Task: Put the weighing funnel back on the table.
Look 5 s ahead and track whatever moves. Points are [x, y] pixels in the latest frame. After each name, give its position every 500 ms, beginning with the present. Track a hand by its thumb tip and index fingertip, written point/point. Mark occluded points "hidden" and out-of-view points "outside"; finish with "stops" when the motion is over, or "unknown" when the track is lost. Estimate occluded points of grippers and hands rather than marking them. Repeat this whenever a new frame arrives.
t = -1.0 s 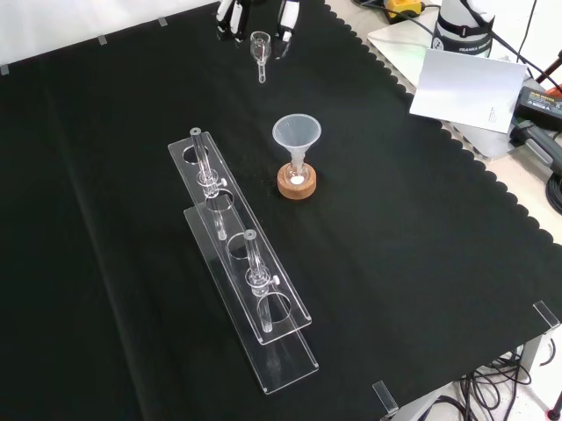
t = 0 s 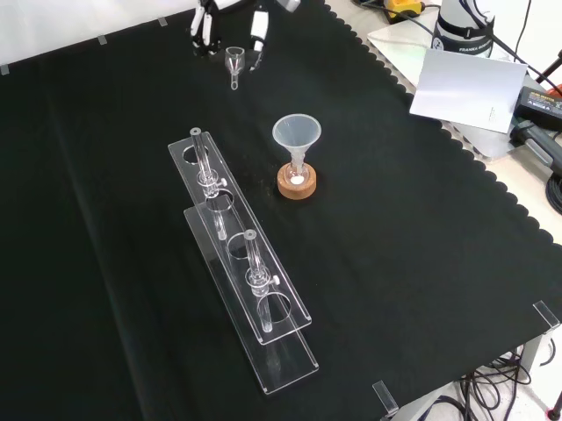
glass weighing funnel: [234, 64] [218, 87] [202, 109] [195, 126] [196, 138] [194, 144] [190, 147] [187, 152] stops
white robot hand: [253, 68]/[213, 57] [236, 90]/[198, 81] [219, 112]/[182, 105] [212, 127]/[176, 122] [212, 138]/[176, 134] [210, 142]/[174, 140] [205, 143]/[170, 144] [202, 145]/[166, 150] [202, 146]/[162, 155] [215, 143]/[155, 153] [213, 131]/[152, 132]

